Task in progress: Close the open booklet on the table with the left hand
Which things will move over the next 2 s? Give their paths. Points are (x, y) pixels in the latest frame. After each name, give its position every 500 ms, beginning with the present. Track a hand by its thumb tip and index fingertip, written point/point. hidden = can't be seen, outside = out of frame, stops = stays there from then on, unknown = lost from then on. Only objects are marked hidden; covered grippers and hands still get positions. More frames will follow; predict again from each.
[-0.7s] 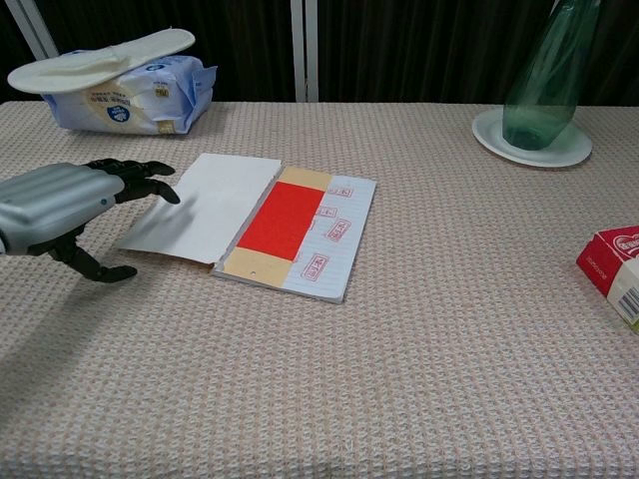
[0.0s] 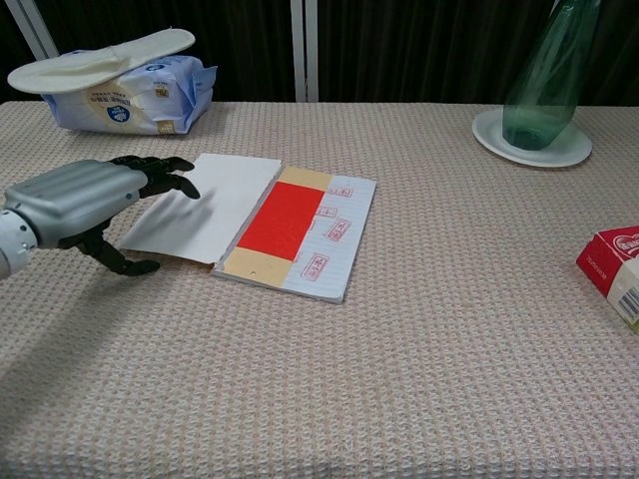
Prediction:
yellow and cream booklet: (256, 225) (256, 216) (277, 207) (298, 228) (298, 233)
left robot hand: (158, 265)/(198, 197) (175, 239)/(215, 163) (208, 212)/(252, 122) (257, 239)/(303, 152) (265, 243)/(309, 167)

